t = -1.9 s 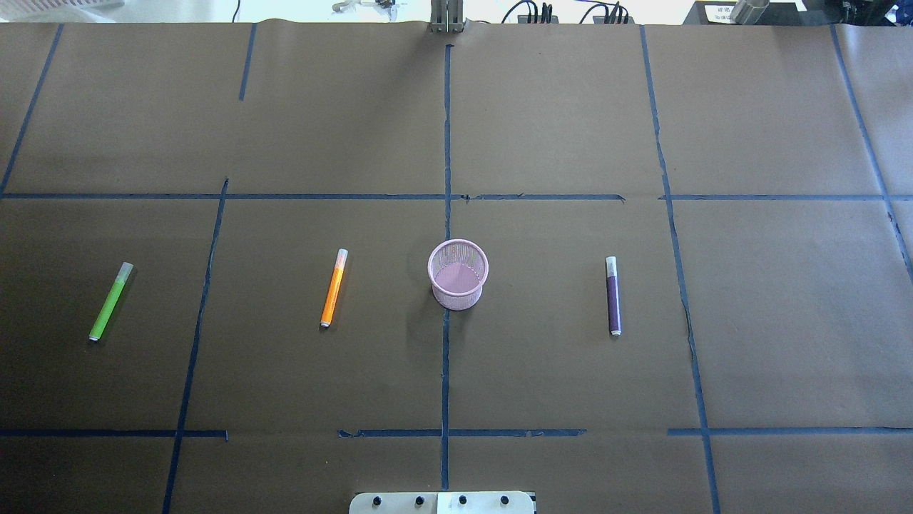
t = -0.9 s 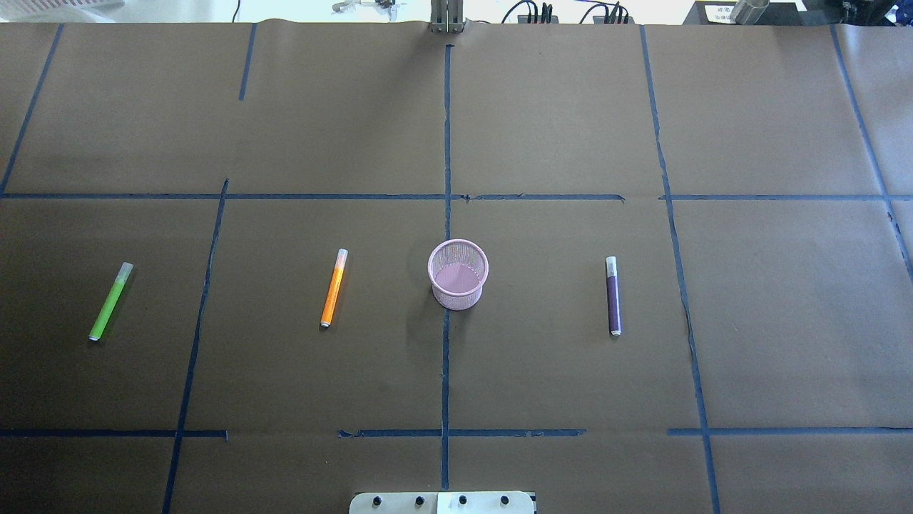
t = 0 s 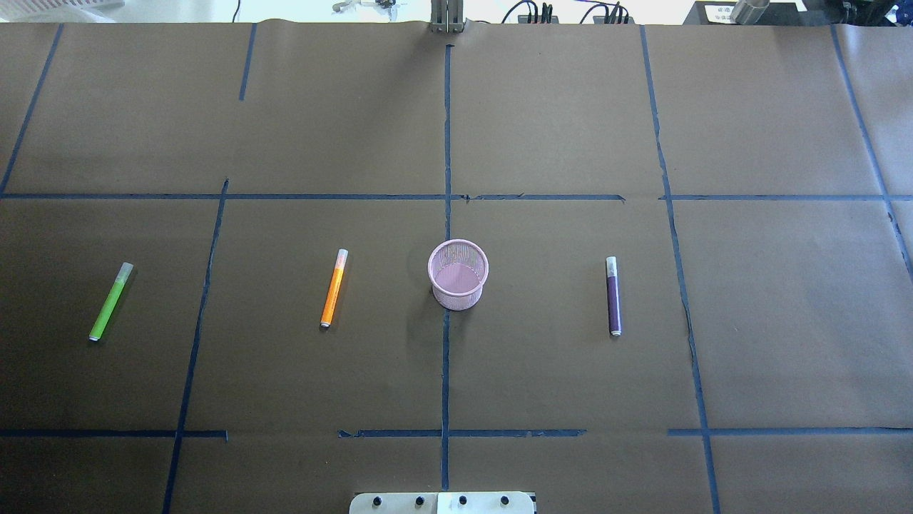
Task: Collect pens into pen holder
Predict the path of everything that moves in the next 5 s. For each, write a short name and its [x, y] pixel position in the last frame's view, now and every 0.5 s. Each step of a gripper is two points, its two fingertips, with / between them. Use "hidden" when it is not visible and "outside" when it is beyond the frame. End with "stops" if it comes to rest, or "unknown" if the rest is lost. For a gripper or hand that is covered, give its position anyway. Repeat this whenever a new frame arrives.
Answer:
green pen: [111, 301] [111, 301] [111, 301] [111, 301] [111, 301] [111, 301] [111, 301] [110, 301] [145, 289] [232, 259] [319, 229]
robot's left gripper: outside [3, 276]/[50, 287] [69, 282]/[116, 294] [90, 293]/[133, 305] [95, 299]/[126, 308] [101, 301]/[121, 307] [103, 302]/[119, 306] [104, 303]/[119, 307] [111, 301]/[120, 303] [159, 271]/[167, 274] [292, 221]/[301, 223]

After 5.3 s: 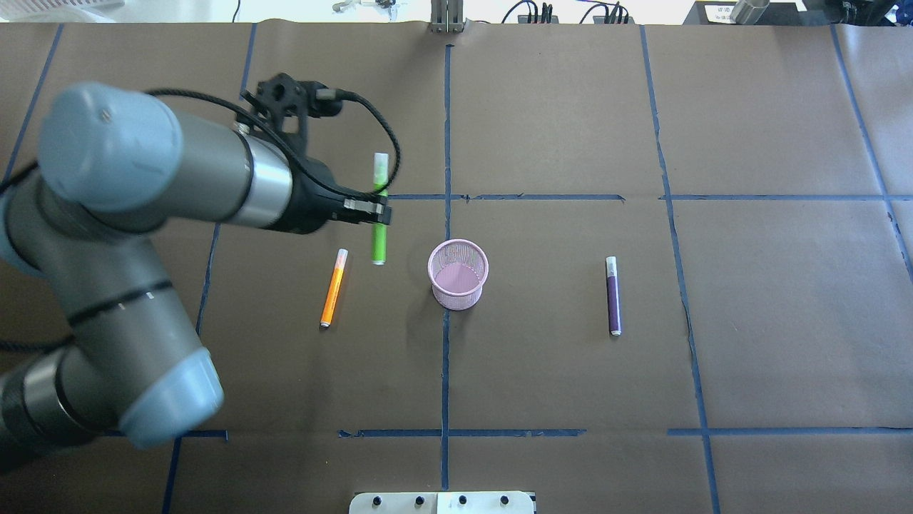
green pen: [379, 208] [417, 211] [455, 214] [458, 232] hidden [455, 266] stops
robot's left gripper: [380, 216]/[391, 217] [446, 225]/[458, 227] [453, 215]/[464, 217] [454, 231]/[464, 233] [446, 240]/[480, 249] [432, 234]/[482, 253] [330, 206]/[375, 223] [203, 178]/[249, 191] [144, 183]/[190, 200] stops

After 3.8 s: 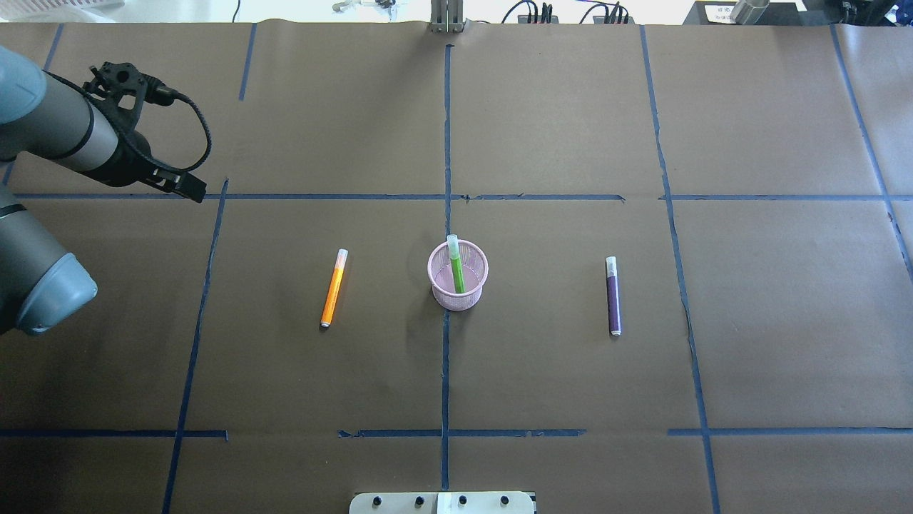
yellow pen: hidden hidden hidden hidden [906, 263] [863, 248] [758, 231] [629, 227] [507, 224] [472, 237] [472, 241]
robot's left gripper: [157, 179]/[202, 196] [140, 185]/[186, 202] [138, 186]/[184, 203] [138, 187]/[184, 204] [135, 188]/[181, 205] [125, 194]/[169, 214] [119, 197]/[166, 217] [117, 198]/[167, 220] [116, 205]/[166, 226] stops
robot's right gripper: outside outside outside outside outside [854, 242]/[863, 241] [740, 213]/[749, 213] [606, 197]/[615, 200] [502, 217]/[512, 219] [468, 228]/[478, 231] [471, 231]/[482, 233]

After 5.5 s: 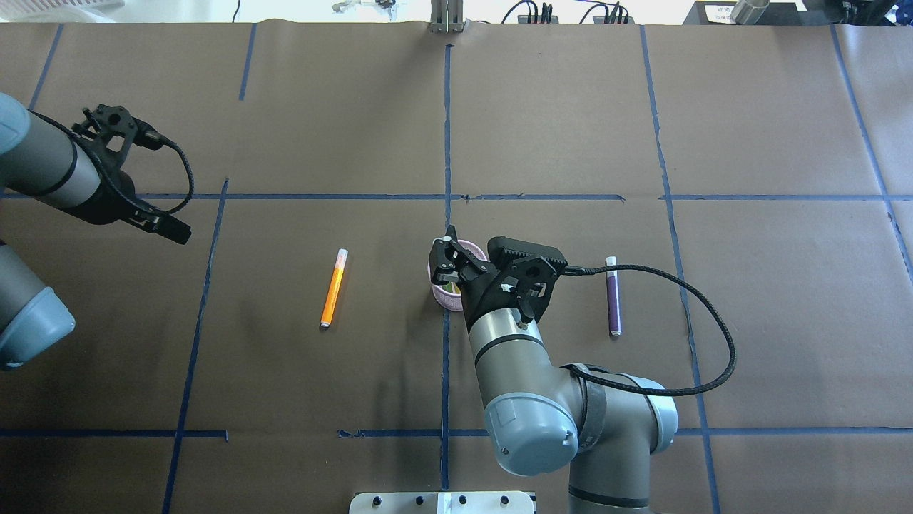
orange pen: [334, 288] [334, 288] [334, 288] [334, 288] [334, 288] [334, 288] [331, 288] [332, 286] [350, 275] [397, 228] [457, 228]
robot's left gripper: [144, 217]/[192, 240] [239, 271]/[285, 290] [282, 300]/[329, 312] [300, 286]/[346, 297] [313, 286]/[348, 294] [314, 280]/[344, 288] [321, 281]/[337, 286] [325, 284]/[335, 287] [343, 272]/[353, 275] [395, 229]/[405, 230] [452, 226]/[463, 226]
robot's right gripper: [452, 230]/[497, 240] [482, 243]/[538, 257] [574, 242]/[629, 253] [623, 242]/[680, 249] [630, 244]/[687, 250] [632, 246]/[689, 252] [632, 246]/[688, 253] [632, 246]/[688, 253] [633, 245]/[690, 252] [639, 249]/[696, 255] [644, 251]/[700, 256]

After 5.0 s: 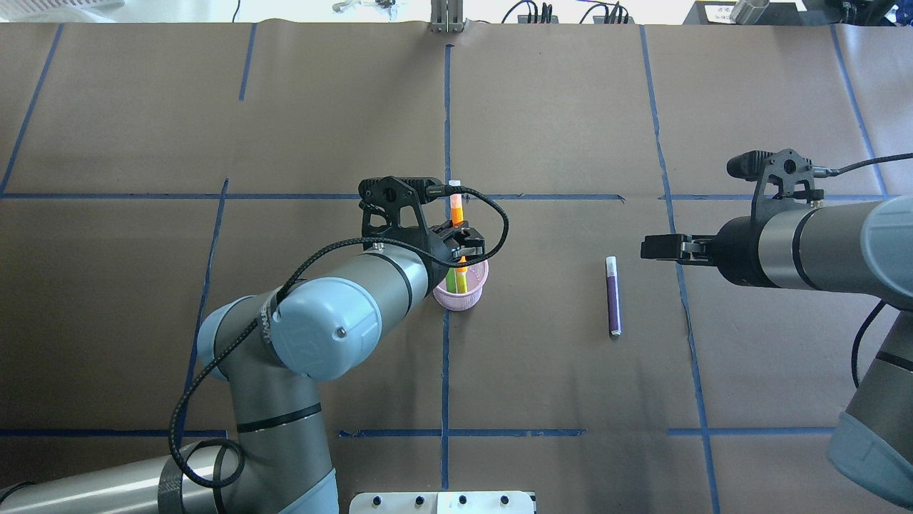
orange pen: [458, 228] [454, 227] [456, 247] [458, 266] stops
purple pen: [613, 296] [613, 296] [613, 296] [613, 296] [613, 296] [613, 296] [613, 296] [613, 296] [612, 294] [593, 276] [573, 257]
robot's left gripper: [452, 226]/[463, 226] [448, 226]/[459, 226] [442, 239]/[470, 241] [428, 231]/[484, 241] [380, 206]/[431, 227] [296, 171]/[344, 195] [256, 166]/[306, 193] [249, 167]/[300, 195] [247, 168]/[298, 196] [247, 169]/[298, 197] [227, 179]/[277, 206]
robot's right gripper: [644, 251]/[700, 256] [645, 251]/[702, 256] [645, 253]/[701, 258] [641, 261]/[697, 265] [615, 276]/[669, 277] [593, 282]/[646, 284] [597, 288]/[635, 290] [598, 295]/[629, 297] [599, 299]/[627, 301] [605, 302]/[617, 302] [584, 279]/[594, 280]

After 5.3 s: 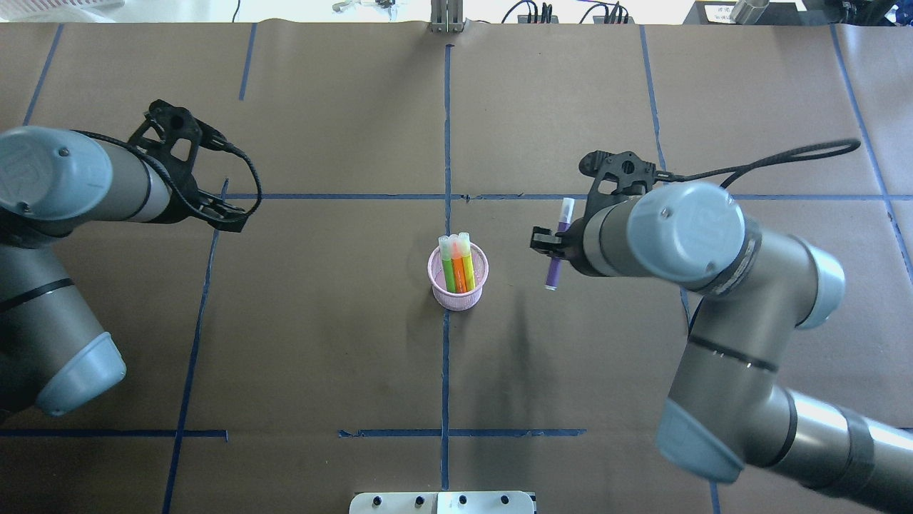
purple pen: [559, 244] [518, 221] [503, 227] [487, 240] [481, 247] [458, 264] stops
robot's left gripper: [189, 186]/[240, 213] [127, 180]/[177, 207] [90, 190]/[141, 218] [85, 192]/[136, 220] [83, 193]/[134, 221] [83, 193]/[134, 221] [82, 193]/[133, 221] [69, 195]/[120, 221] [7, 197]/[63, 216] outside outside
robot's right gripper: [551, 251]/[562, 253] [509, 225]/[520, 228] [502, 224]/[514, 227] [484, 236]/[495, 238] [478, 243]/[490, 245] [466, 247]/[499, 251] [466, 228]/[508, 234] [547, 189]/[585, 194] [703, 179]/[740, 180] [863, 207]/[898, 204] outside

